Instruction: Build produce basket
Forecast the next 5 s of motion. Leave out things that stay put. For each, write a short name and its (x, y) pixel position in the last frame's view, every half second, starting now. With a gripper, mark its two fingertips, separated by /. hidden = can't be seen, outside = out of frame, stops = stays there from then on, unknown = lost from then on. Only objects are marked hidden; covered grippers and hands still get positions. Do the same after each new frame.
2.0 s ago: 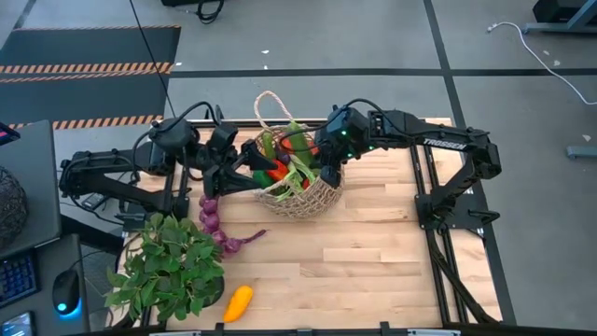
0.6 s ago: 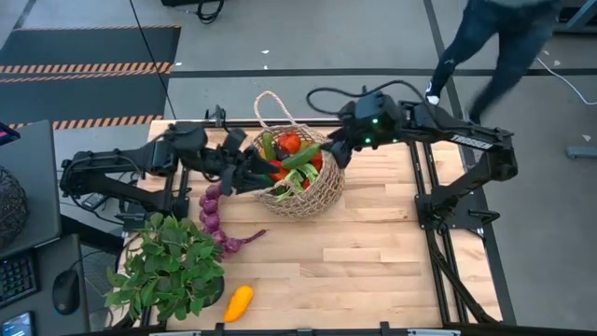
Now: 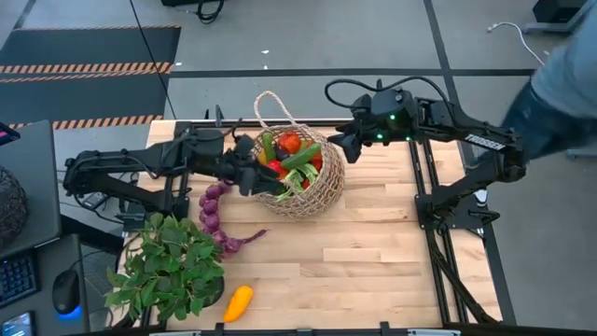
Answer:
robot's left gripper: (281, 175)/(284, 185) (256, 161)/(263, 165) (209, 180)/(230, 182) (197, 186)/(221, 195) (204, 196)/(226, 202) (199, 199)/(221, 203) (200, 207)/(221, 210) (201, 207)/(222, 210) (204, 208)/(225, 209) (204, 208)/(225, 210) (199, 210)/(221, 211)
robot's right gripper: (328, 139)/(335, 130) (346, 142)/(351, 131) (350, 145)/(354, 133) (349, 144)/(354, 133) (349, 144)/(354, 133) (348, 143)/(354, 133) (348, 138)/(354, 128) (348, 133)/(355, 123) stops

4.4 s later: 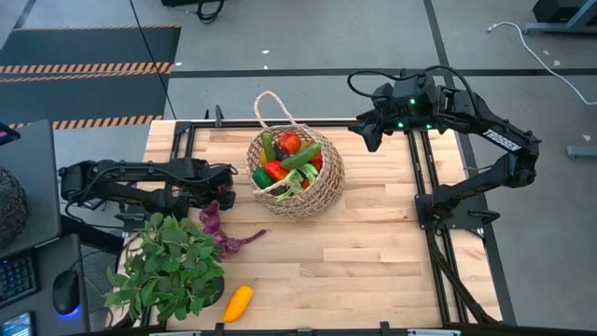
string of purple onions: (222, 224) (226, 224) (229, 224) (233, 224) (226, 218) (224, 192) (241, 152) (266, 147) (271, 151) (277, 155) (275, 159)
robot's left gripper: (204, 208)/(225, 210) (200, 210)/(222, 211) (203, 211)/(224, 212) (213, 214)/(225, 215) (212, 206)/(223, 209) (215, 180)/(224, 185) (238, 136)/(246, 140) (255, 128)/(265, 132) (264, 135)/(275, 137) (261, 145)/(277, 149) (258, 136)/(277, 141)

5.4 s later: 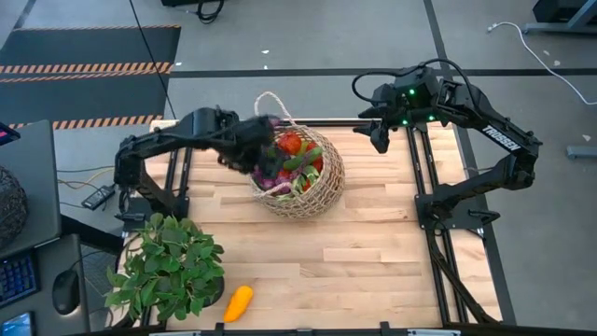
leafy potted plant: (171, 269) (171, 269) (171, 269) (171, 269) (171, 274) (172, 279) (174, 279) (174, 279) (174, 278) (174, 279) (166, 287)
robot's left gripper: (255, 171)/(275, 176) (247, 205)/(267, 215) (258, 225)/(269, 245) (260, 251)/(270, 273) (255, 274)/(267, 295) (245, 280)/(256, 300) (238, 274)/(247, 295) (237, 284)/(248, 305) (242, 273)/(246, 296) (249, 274)/(240, 295) (243, 281)/(229, 299)
robot's right gripper: (353, 130)/(357, 118) (355, 128)/(359, 116) (355, 130)/(360, 119) (357, 134)/(363, 125) (358, 139)/(362, 127) (362, 143)/(365, 131) (363, 146)/(367, 136) (364, 151)/(368, 140) (365, 151)/(369, 141) (369, 153)/(374, 142) (369, 152)/(374, 142)

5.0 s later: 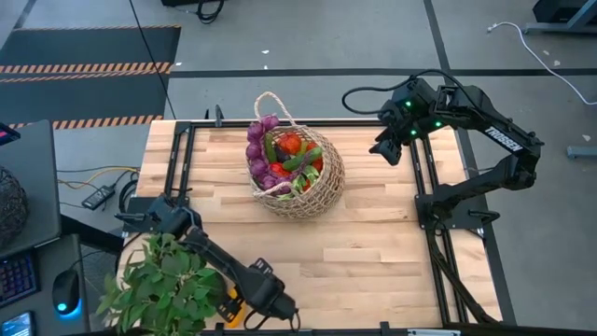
string of purple onions: (269, 161) (269, 161) (269, 150) (266, 149) (261, 162) (265, 173) (278, 194) (284, 204) stops
woven basket: (297, 171) (297, 171) (296, 164) (295, 165) (293, 176) (297, 189) (304, 203) (307, 210) stops
leafy potted plant: (165, 287) (173, 277) (174, 274) stops
robot's left gripper: (244, 280)/(229, 298) (250, 273)/(237, 288) (263, 226)/(259, 242) (295, 185)/(298, 198) (303, 187)/(305, 199) (312, 195)/(315, 208) (332, 228)/(336, 243) (336, 254)/(340, 265) (334, 273)/(339, 282) (336, 282)/(340, 291) (341, 271)/(351, 279)
robot's right gripper: (369, 152)/(374, 142) (368, 156)/(374, 147) (370, 158)/(374, 147) (370, 159)/(373, 147) (371, 160)/(375, 148) (371, 160)/(375, 148) (372, 162)/(376, 151) (372, 162)/(376, 151) (373, 164)/(377, 153) (374, 161)/(379, 150) (376, 159)/(381, 148)

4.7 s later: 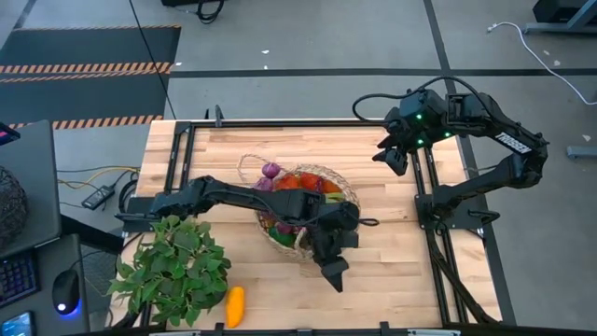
leafy potted plant: (174, 273) (174, 273) (174, 273) (174, 273) (174, 273) (174, 273) (174, 273) (174, 273) (173, 274) (171, 276) (164, 278)
robot's left gripper: (334, 282)/(339, 291) (350, 268)/(363, 272) (380, 268)/(385, 265) (369, 206)/(361, 213) (297, 217)/(295, 230) (272, 261)/(265, 275) (268, 281)/(258, 293) (260, 288)/(245, 300) (256, 288)/(241, 299) (248, 292)/(233, 302) (240, 301)/(223, 309)
robot's right gripper: (373, 160)/(377, 149) (376, 160)/(381, 148) (379, 162)/(385, 152) (382, 162)/(387, 150) (382, 164)/(386, 152) (384, 165)/(386, 152) (386, 163)/(387, 149) (389, 160)/(392, 147) (388, 161)/(392, 150) stops

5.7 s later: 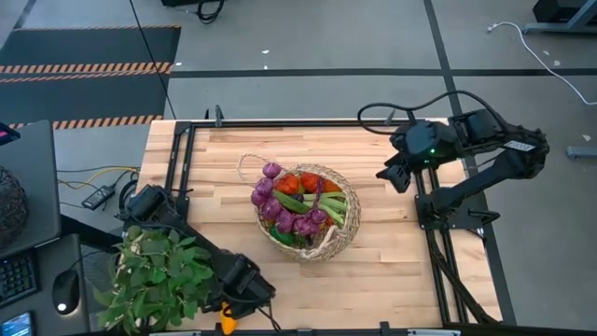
yellow squash: (229, 315) (225, 317) (226, 318) (256, 303) (284, 282) (305, 237) (314, 210) (315, 204) (311, 195) (309, 192) (307, 188)
leafy potted plant: (160, 279) (159, 284) (155, 282) (159, 272) (160, 268) stops
robot's left gripper: (235, 306)/(217, 312) (235, 308)/(218, 314) (237, 306)/(222, 310) (266, 291)/(253, 298) (297, 273)/(286, 285) (297, 224)/(287, 239) (317, 181)/(322, 197) (307, 197)/(310, 213) (301, 186)/(304, 206) (304, 174)/(308, 194) (297, 144)/(303, 162)
robot's right gripper: (377, 177)/(384, 166) (377, 177)/(384, 167) (377, 177)/(385, 167) (378, 179)/(385, 168) (385, 176)/(391, 164) (392, 166)/(396, 154) (392, 165)/(395, 152) (375, 159)/(379, 146) (352, 174)/(357, 161) (349, 180)/(357, 165) (336, 190)/(343, 174)

